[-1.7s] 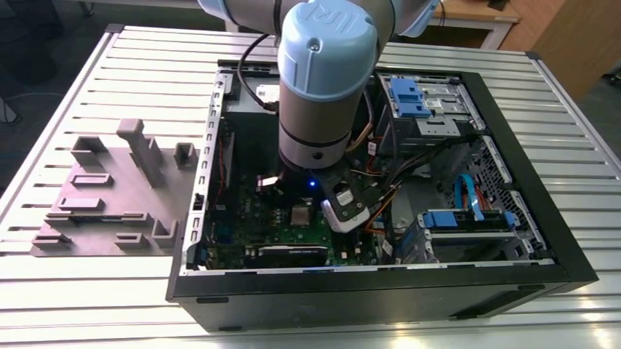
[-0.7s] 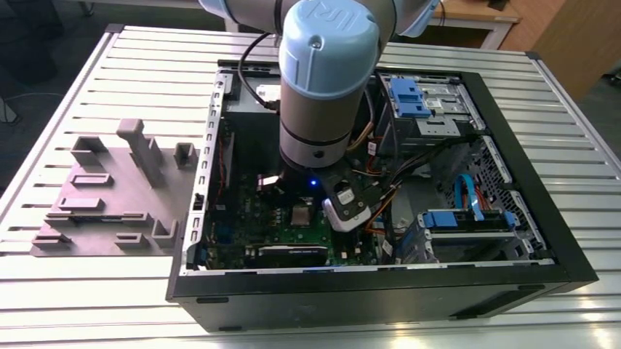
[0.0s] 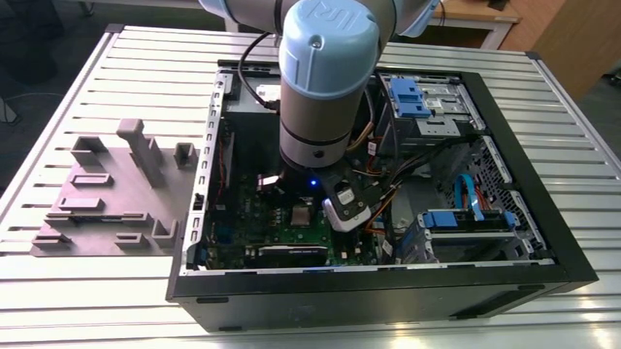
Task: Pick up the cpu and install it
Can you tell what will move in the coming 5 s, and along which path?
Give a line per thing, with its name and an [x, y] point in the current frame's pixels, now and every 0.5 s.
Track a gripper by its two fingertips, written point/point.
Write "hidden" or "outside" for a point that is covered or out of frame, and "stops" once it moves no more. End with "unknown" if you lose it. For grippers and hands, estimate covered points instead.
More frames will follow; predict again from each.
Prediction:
gripper: [318, 218]/[295, 219] [318, 217]/[295, 218] [318, 217]/[295, 218] [315, 217]/[299, 218] [309, 217]/[304, 217] [307, 217]/[307, 217] [305, 217]/[305, 217] [297, 217]/[297, 217] [295, 217]/[295, 217] stops

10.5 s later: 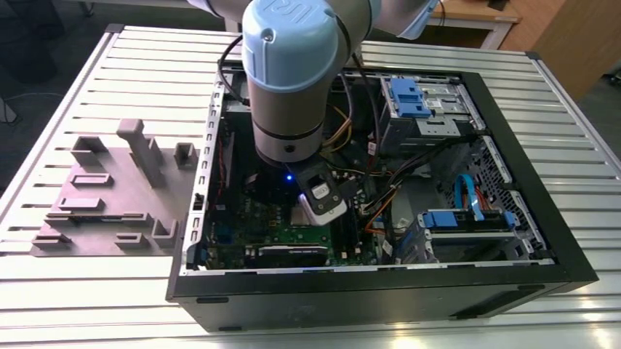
gripper: [292, 215]/[292, 215] [292, 215]/[292, 215] [295, 215]/[295, 215] [300, 215]/[300, 215] [306, 216]/[305, 216] stops

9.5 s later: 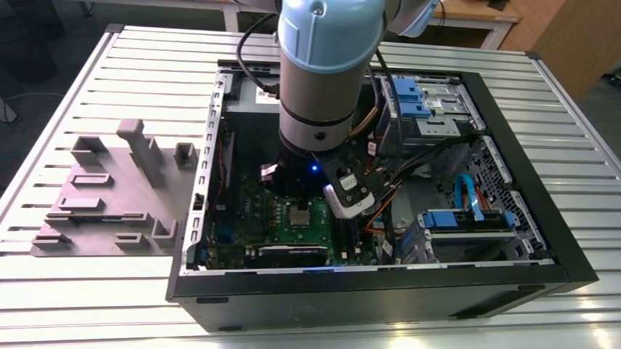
gripper: [307, 209]/[307, 209] [311, 209]/[311, 209] [317, 209]/[317, 209] [323, 209]/[323, 209] [325, 208]/[325, 208] [324, 208]/[324, 208] [324, 208]/[324, 208] [325, 207]/[325, 207] [326, 204]/[326, 204] [326, 199]/[326, 199] [326, 198]/[326, 198]

